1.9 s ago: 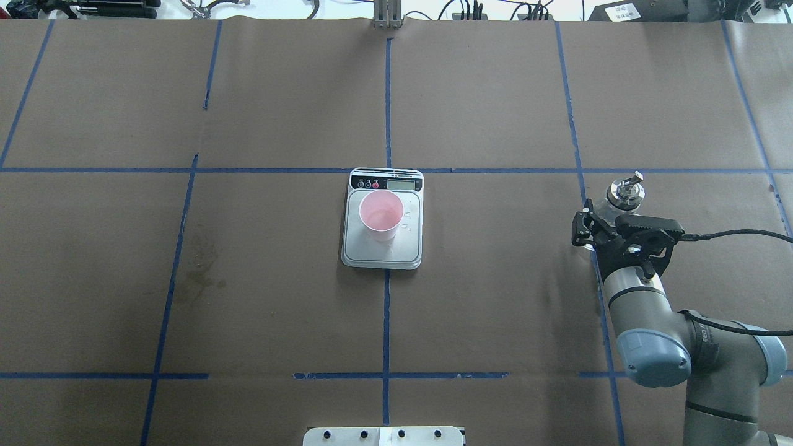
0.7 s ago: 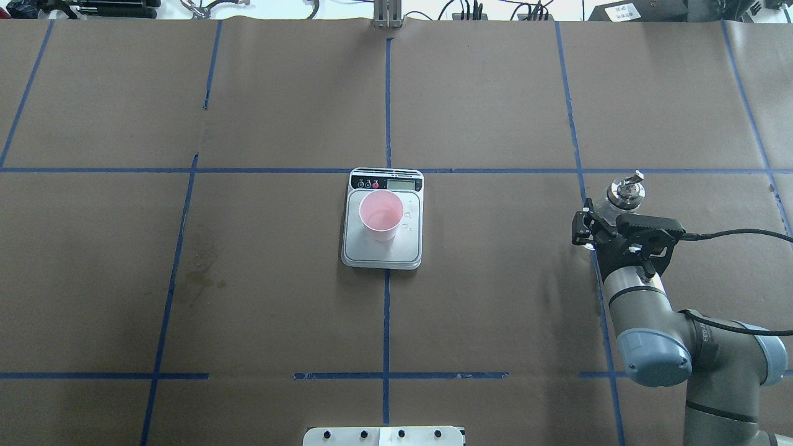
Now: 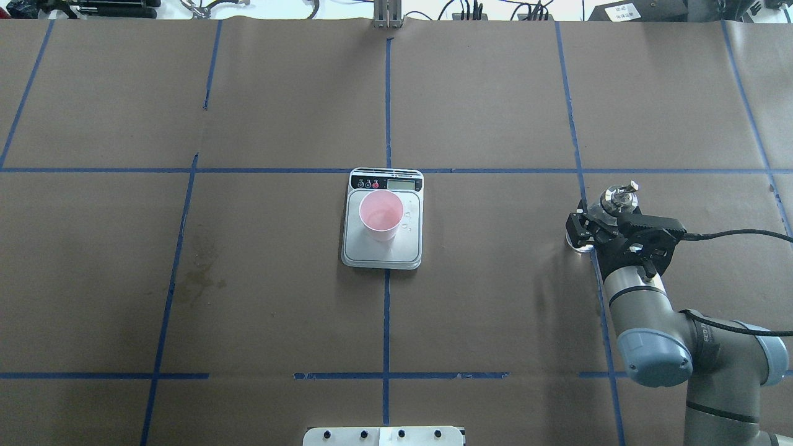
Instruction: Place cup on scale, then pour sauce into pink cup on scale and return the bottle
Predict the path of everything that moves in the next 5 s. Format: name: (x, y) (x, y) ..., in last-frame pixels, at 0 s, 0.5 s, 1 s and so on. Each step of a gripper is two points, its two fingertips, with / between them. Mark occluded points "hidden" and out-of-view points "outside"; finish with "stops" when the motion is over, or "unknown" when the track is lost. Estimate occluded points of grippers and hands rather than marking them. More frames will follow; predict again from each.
robot's right gripper: (582, 202)/(631, 208) (576, 210)/(625, 216) (570, 238)/(619, 241) (606, 265)/(659, 263) (641, 264)/(701, 260) (671, 225)/(740, 223) (712, 174)/(785, 163) (781, 129)/outside outside outside outside

